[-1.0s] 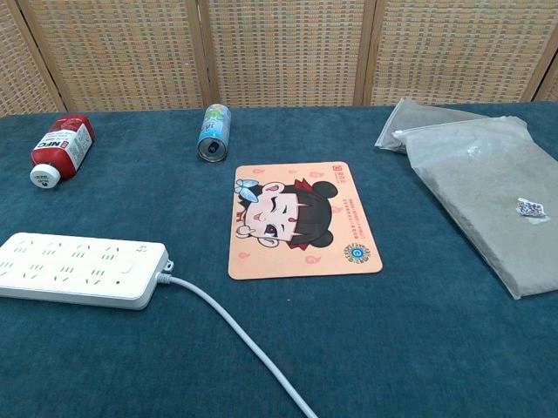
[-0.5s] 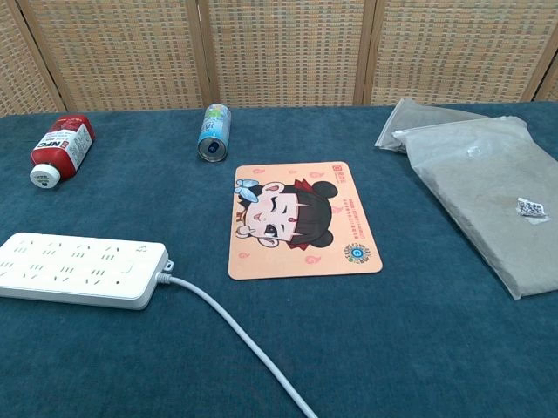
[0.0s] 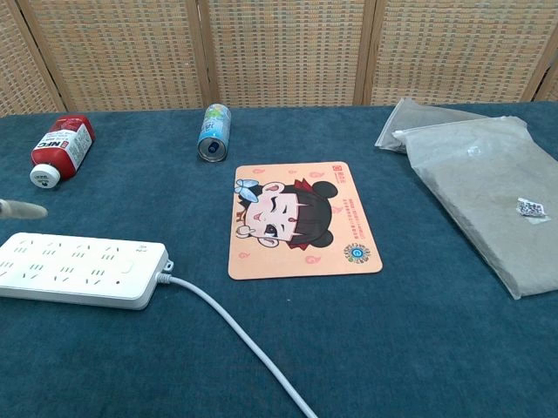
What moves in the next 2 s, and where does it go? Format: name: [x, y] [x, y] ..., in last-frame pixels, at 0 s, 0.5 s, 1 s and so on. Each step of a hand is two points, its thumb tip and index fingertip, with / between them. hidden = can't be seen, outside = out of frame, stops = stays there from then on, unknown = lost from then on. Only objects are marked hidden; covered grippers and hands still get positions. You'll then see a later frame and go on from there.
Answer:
robot hand: [0, 247]/[44, 212] [41, 263]/[111, 233] [56, 266]/[116, 258] [70, 278]/[126, 270] [20, 202]/[85, 187]

